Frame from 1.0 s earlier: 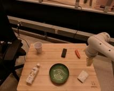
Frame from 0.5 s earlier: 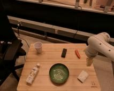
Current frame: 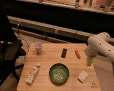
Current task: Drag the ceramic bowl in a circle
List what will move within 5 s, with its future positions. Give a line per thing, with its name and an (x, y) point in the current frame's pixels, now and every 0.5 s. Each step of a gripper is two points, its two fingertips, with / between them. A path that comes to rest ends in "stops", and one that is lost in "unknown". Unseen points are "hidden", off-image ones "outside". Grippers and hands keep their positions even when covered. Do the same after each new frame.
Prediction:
robot's right gripper: (88, 65)/(85, 53) (88, 66)/(85, 53) (88, 66)/(85, 53) (87, 66)/(82, 53) (86, 66)/(79, 53) (85, 66)/(77, 54) (83, 66)/(73, 55) (79, 65)/(68, 57) (78, 65)/(66, 59) (77, 65)/(64, 61) (75, 65)/(62, 62)

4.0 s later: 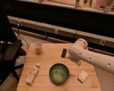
robot's right gripper: (78, 65)/(66, 59) (77, 65)/(64, 61) (75, 65)/(62, 62) (74, 65)/(61, 64) (73, 66)/(60, 66) (71, 66)/(59, 67) (71, 67)/(59, 68) (70, 67)/(58, 68) (69, 66)/(58, 69) (69, 66)/(57, 69) (68, 66)/(57, 69)

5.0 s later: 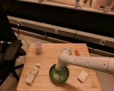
green ceramic bowl: (59, 73) (59, 72) (58, 71) (57, 69) (57, 68) (56, 66) (56, 65) (55, 63) (55, 62) (54, 60) (54, 59)
robot's right gripper: (68, 66)/(57, 69) (67, 66)/(56, 69) (64, 66)/(57, 68) (61, 66)/(58, 67) (62, 63)/(59, 64) (59, 63)/(57, 64) (59, 61)/(57, 62) (60, 60)/(57, 60) (61, 59)/(59, 59) (62, 57)/(59, 57) (64, 57)/(61, 57)

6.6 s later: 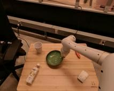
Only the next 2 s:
green ceramic bowl: (55, 58) (56, 62) (57, 66) (58, 70) (57, 68)
robot's right gripper: (65, 57)/(62, 57) (66, 60)/(63, 60) (68, 67)/(66, 67) (69, 71)/(67, 71) (67, 67)/(65, 67)

